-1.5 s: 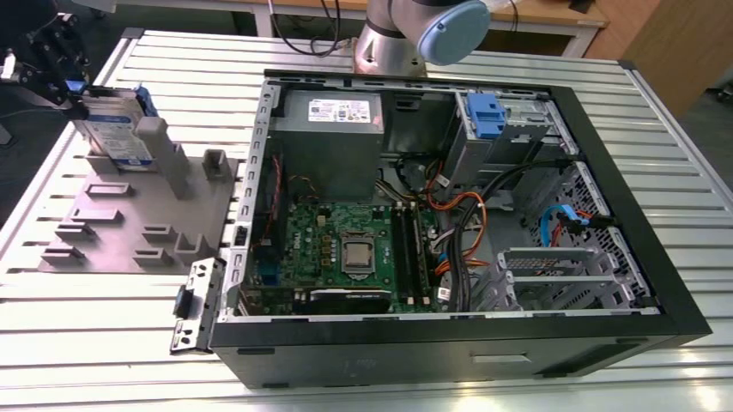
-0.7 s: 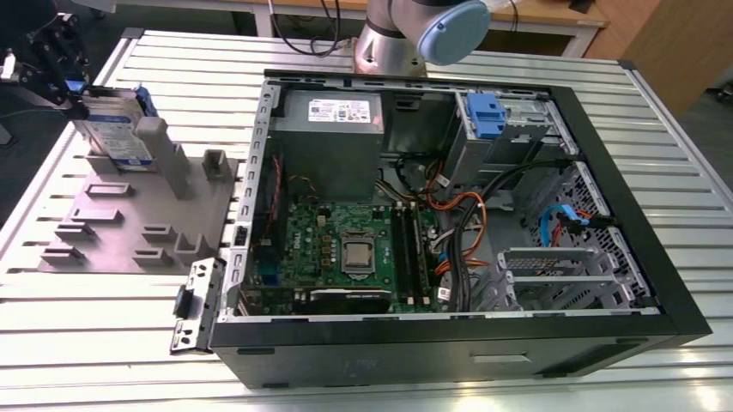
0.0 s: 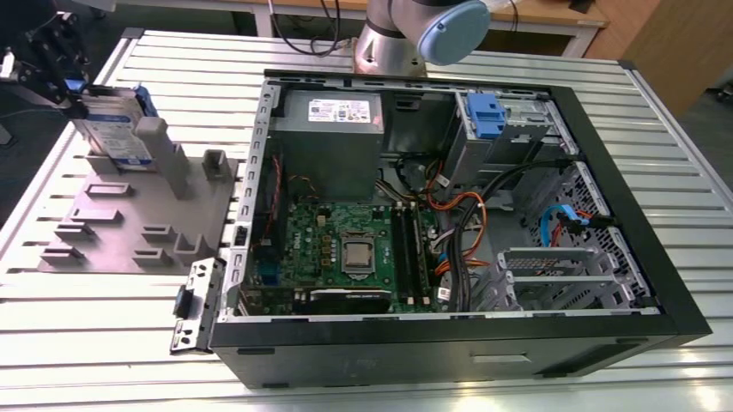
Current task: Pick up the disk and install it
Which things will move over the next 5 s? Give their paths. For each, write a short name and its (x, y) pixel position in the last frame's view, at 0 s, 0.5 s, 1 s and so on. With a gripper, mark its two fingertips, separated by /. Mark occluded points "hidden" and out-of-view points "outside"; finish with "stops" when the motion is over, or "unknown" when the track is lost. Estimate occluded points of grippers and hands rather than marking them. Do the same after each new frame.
hard disk in blue caddy: (121, 128) (120, 127) (119, 126) (119, 125) (118, 124) (118, 123) (117, 121) (116, 120) (116, 120) (115, 117) (112, 113)
gripper: (87, 102)/(78, 115) (86, 100)/(77, 113) (86, 99)/(76, 113) (85, 98)/(76, 112) (85, 98)/(75, 111) (84, 97)/(75, 111) (83, 95)/(74, 109) (83, 95)/(73, 108) (82, 94)/(73, 107) stops

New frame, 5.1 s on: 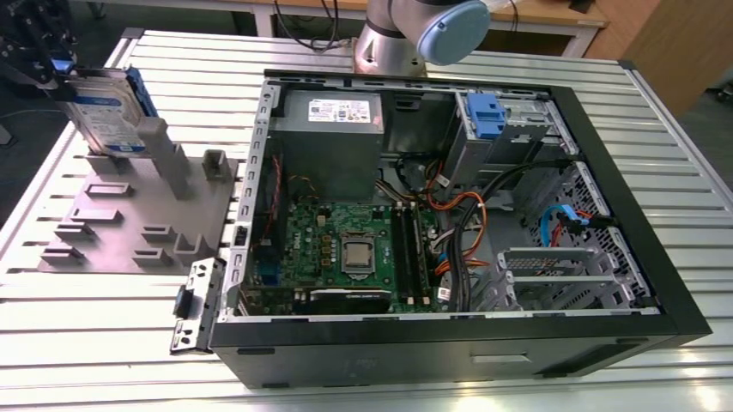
gripper: (77, 85)/(67, 99) (76, 83)/(66, 97) (75, 82)/(65, 95) (75, 81)/(64, 95) (74, 80)/(64, 94) (74, 80)/(64, 94) (71, 76)/(61, 90) (70, 74)/(59, 88) stops

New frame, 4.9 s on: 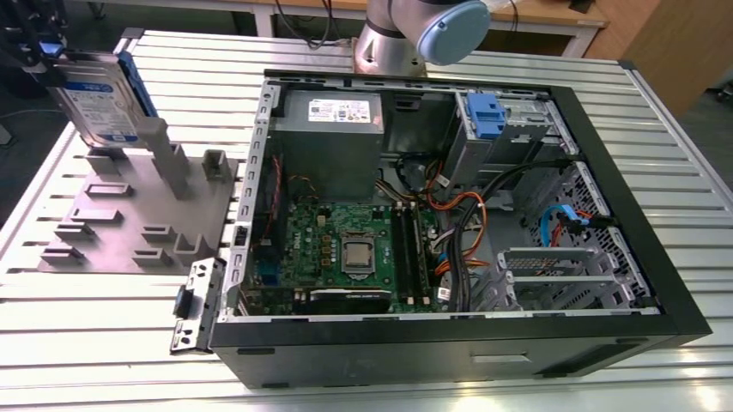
hard disk in blue caddy: (104, 100) (103, 98) (103, 96) (102, 95) (101, 94) (101, 94) (100, 93) (99, 92) (99, 90) stops
gripper: (67, 70)/(56, 84) (67, 69)/(56, 83) (65, 66)/(54, 79) (64, 65)/(53, 79) (63, 64)/(52, 78) (63, 63)/(52, 76) (63, 62)/(52, 76) (62, 61)/(50, 75) (60, 58)/(49, 72) (58, 55)/(47, 69) (57, 53)/(45, 66)

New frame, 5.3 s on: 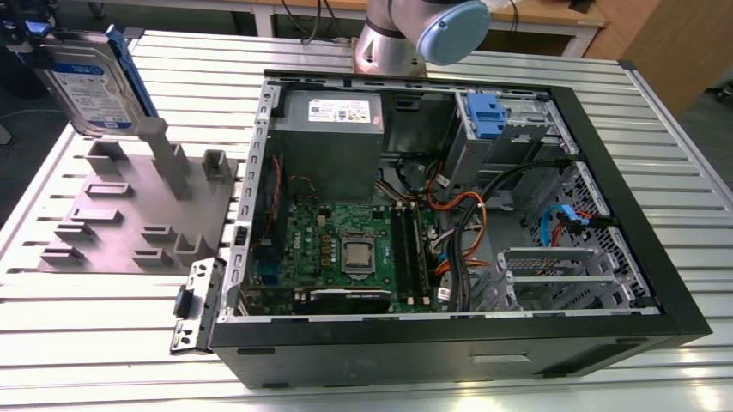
hard disk in blue caddy: (96, 85) (96, 83) (95, 81) (93, 79) (92, 77) (91, 75) (91, 74) (90, 72) stops
gripper: (56, 52)/(45, 66) (55, 50)/(44, 64) (55, 49)/(43, 63) (53, 47)/(41, 61) (52, 44)/(39, 58) (50, 42)/(38, 55) (49, 40)/(37, 54) (48, 39)/(36, 53) (46, 35)/(33, 49) stops

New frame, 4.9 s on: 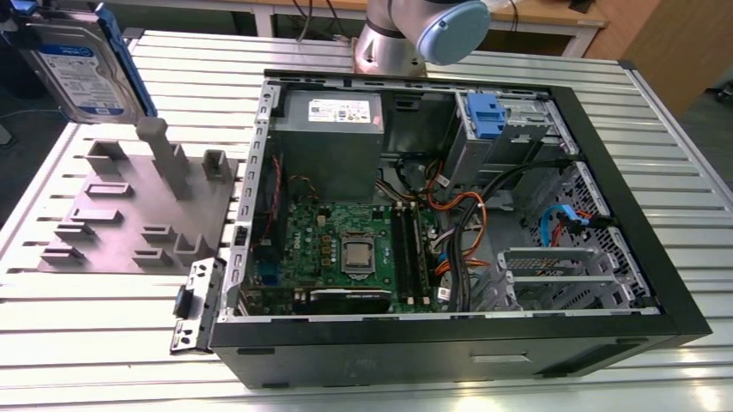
hard disk in blue caddy: (87, 68) (87, 67) (87, 66) (86, 65) (86, 64) (84, 62) (83, 59) (81, 56) (79, 51) (75, 44) (71, 35)
gripper: (45, 33)/(32, 46) (44, 32)/(31, 46) (44, 31)/(31, 45) (43, 30)/(30, 44) (42, 29)/(29, 42) (41, 27)/(28, 40) (39, 24)/(26, 37) (37, 20)/(24, 34) (33, 14)/(20, 28) (27, 5)/(13, 18) outside/(6, 8)

